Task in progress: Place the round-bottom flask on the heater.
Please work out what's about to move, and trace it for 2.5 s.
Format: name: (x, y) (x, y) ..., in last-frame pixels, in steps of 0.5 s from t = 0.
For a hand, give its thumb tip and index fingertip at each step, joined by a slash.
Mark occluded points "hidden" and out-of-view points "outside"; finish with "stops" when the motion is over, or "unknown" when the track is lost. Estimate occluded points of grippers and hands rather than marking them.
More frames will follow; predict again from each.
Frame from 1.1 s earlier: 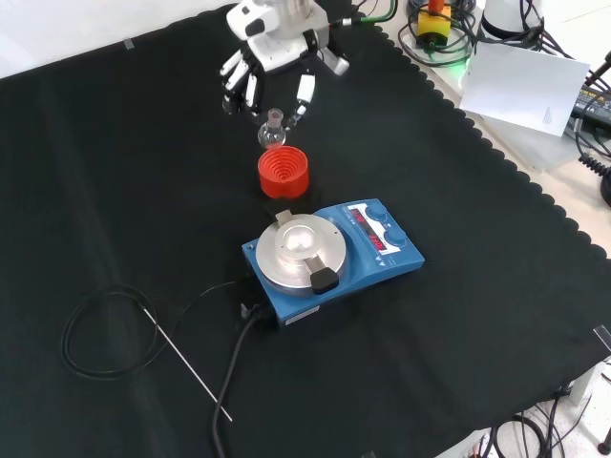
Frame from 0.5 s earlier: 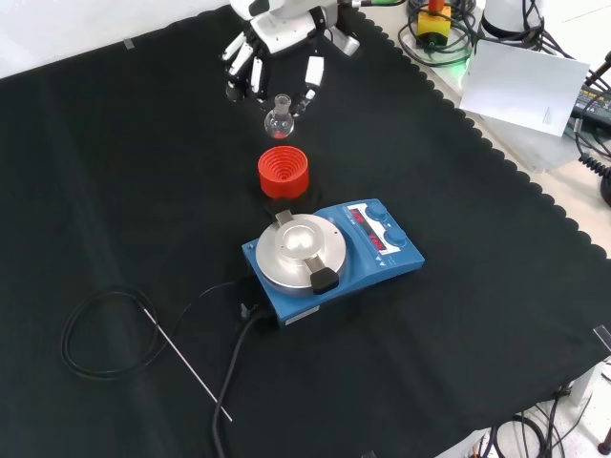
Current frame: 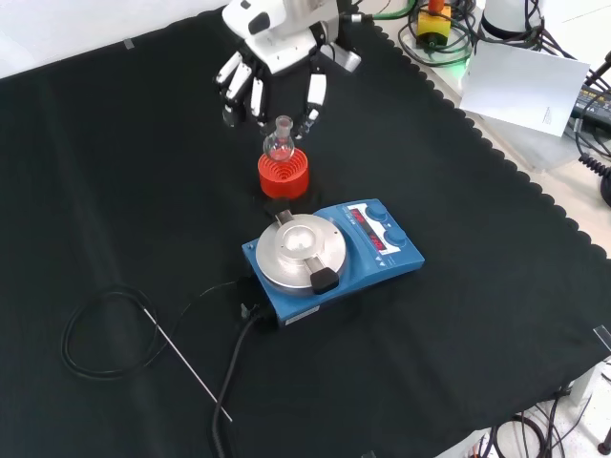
clear round-bottom flask: (280, 141) (284, 177) (291, 212) (298, 231) stops
white five-fingered robot hand: (297, 135)/(269, 131) (303, 169)/(275, 168) (311, 204)/(282, 203) (316, 219)/(287, 225) (315, 219)/(286, 226) (314, 215)/(278, 222)

